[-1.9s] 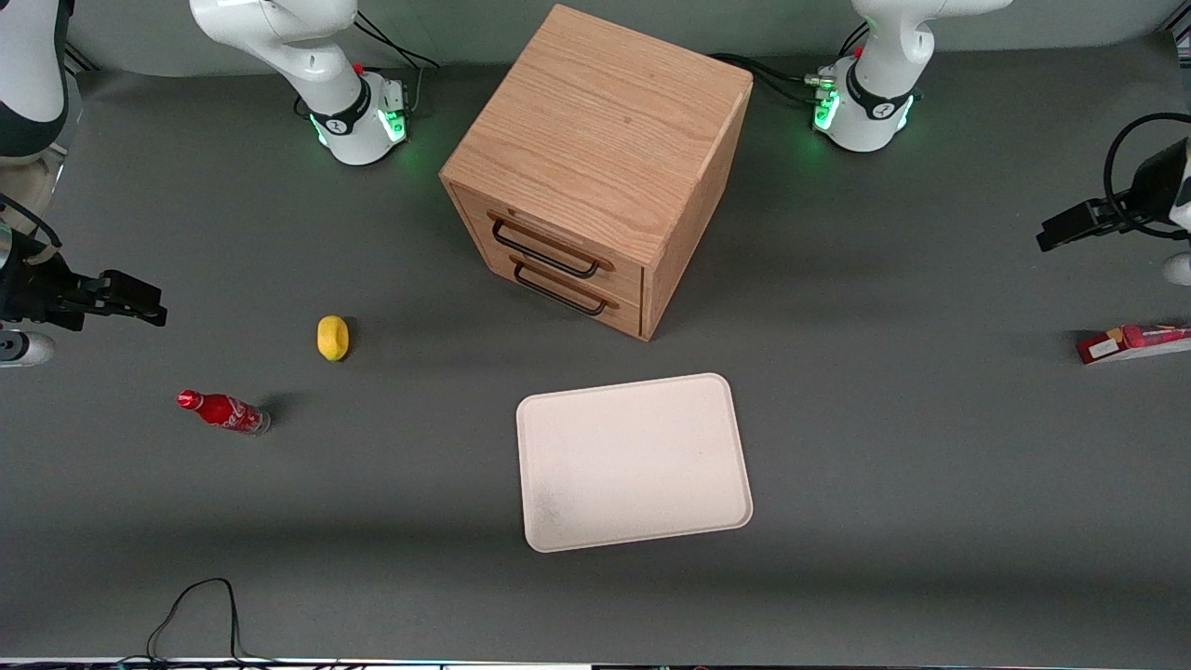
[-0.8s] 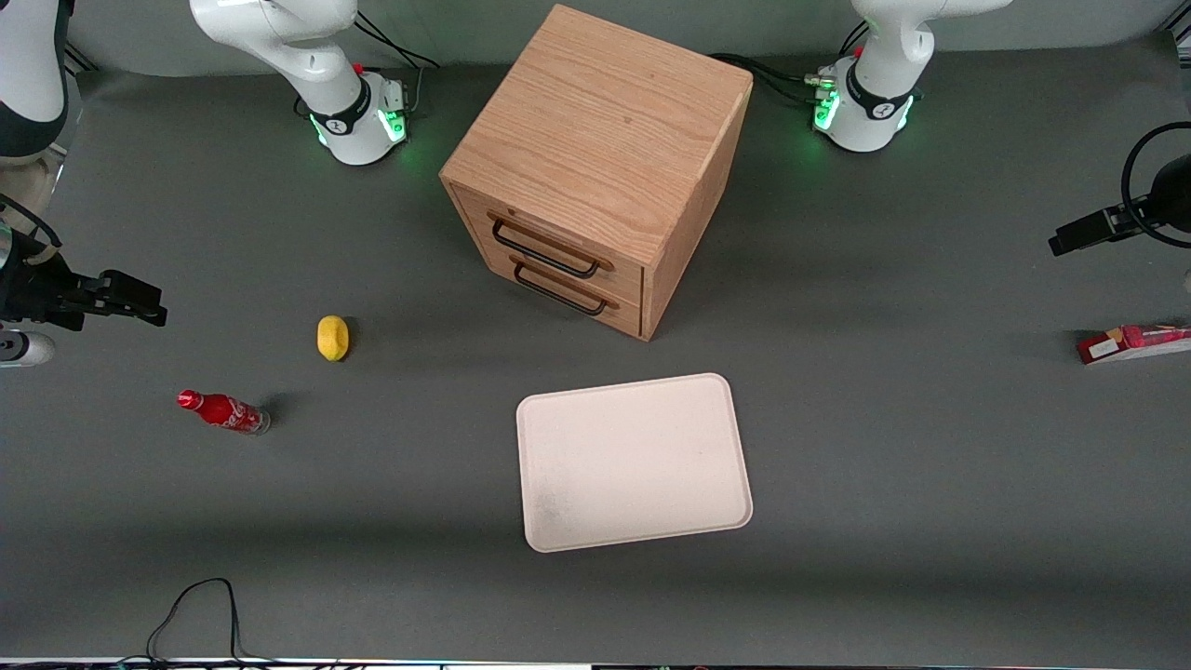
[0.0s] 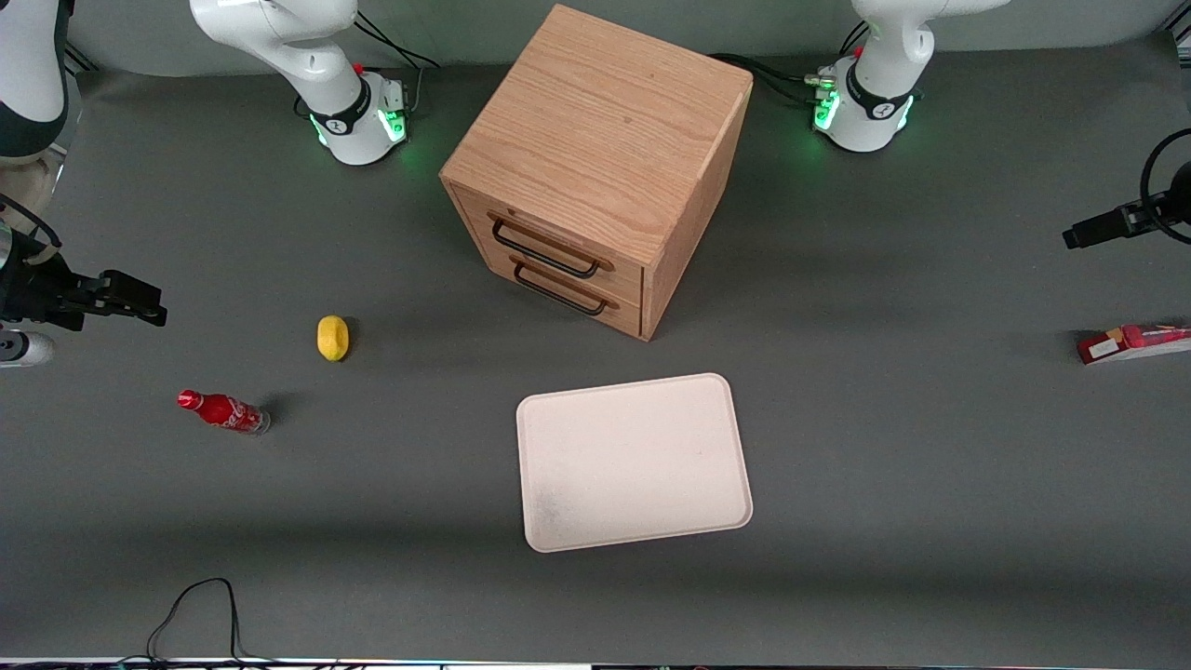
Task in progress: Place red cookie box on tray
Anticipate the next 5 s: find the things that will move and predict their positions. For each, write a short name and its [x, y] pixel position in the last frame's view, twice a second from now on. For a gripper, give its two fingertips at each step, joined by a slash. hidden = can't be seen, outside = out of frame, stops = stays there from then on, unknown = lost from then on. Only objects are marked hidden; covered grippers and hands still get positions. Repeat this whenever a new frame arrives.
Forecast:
red cookie box: [1141, 344] [1141, 344] [1141, 344] [1141, 344] [1141, 344] [1141, 344] [1141, 344] [1141, 344] [1141, 344] [1142, 344] [1170, 335]
right gripper: [1072, 229]/[1065, 242] [1169, 203]/[1165, 214] outside outside outside outside [1180, 300]/[1189, 350] [1170, 303]/[1188, 354] [1160, 317]/[1177, 354] [1150, 330]/[1158, 347] outside

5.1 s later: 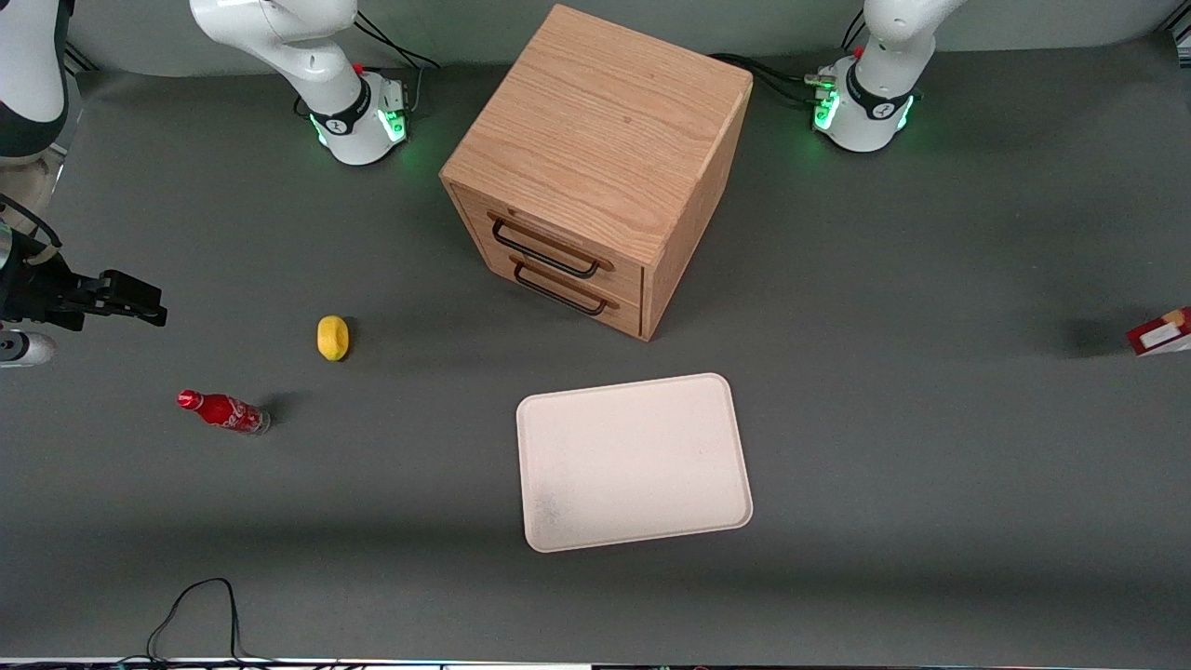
red cookie box: [1180, 331] [1146, 319] [1112, 306] [1071, 297] [891, 365] [794, 411] [743, 447] [729, 449] stops
right gripper: outside outside outside [1073, 275]/[1068, 297] [884, 353]/[890, 362] [779, 406]/[795, 408] [721, 445]/[745, 443] [707, 448]/[733, 445] [705, 448]/[731, 445] [701, 451]/[735, 446] [717, 445]/[760, 439]

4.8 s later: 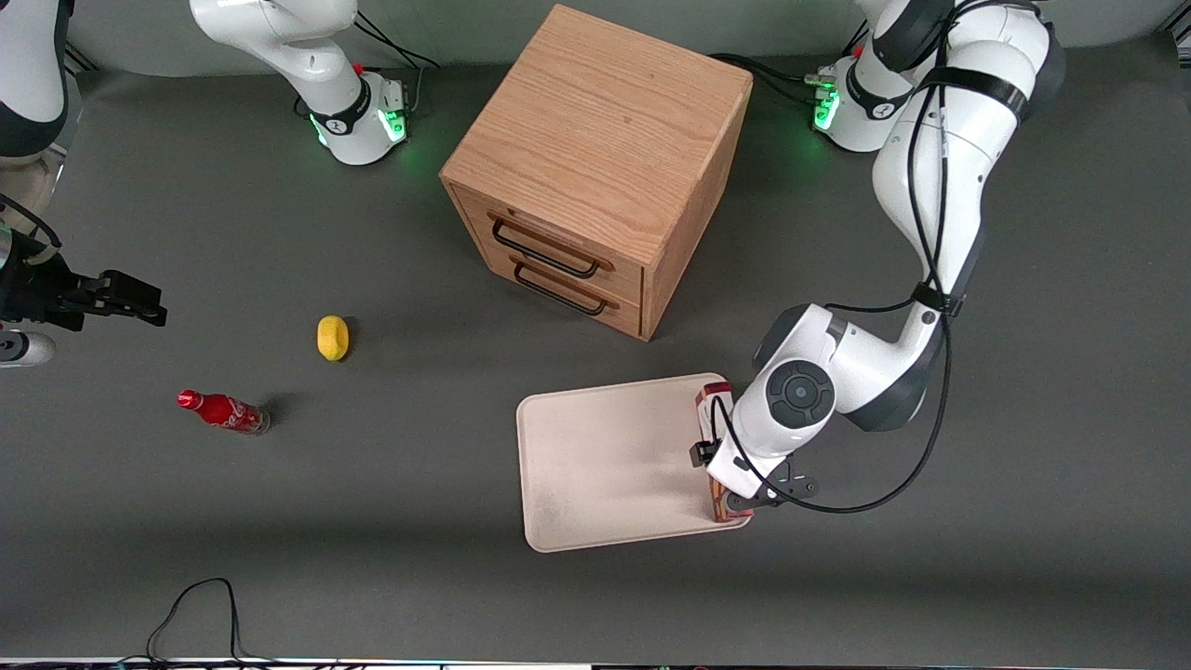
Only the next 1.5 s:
right gripper: [694, 454]/[741, 448] [748, 433]/[784, 427] [815, 404]/[842, 398] [921, 350]/[942, 342]

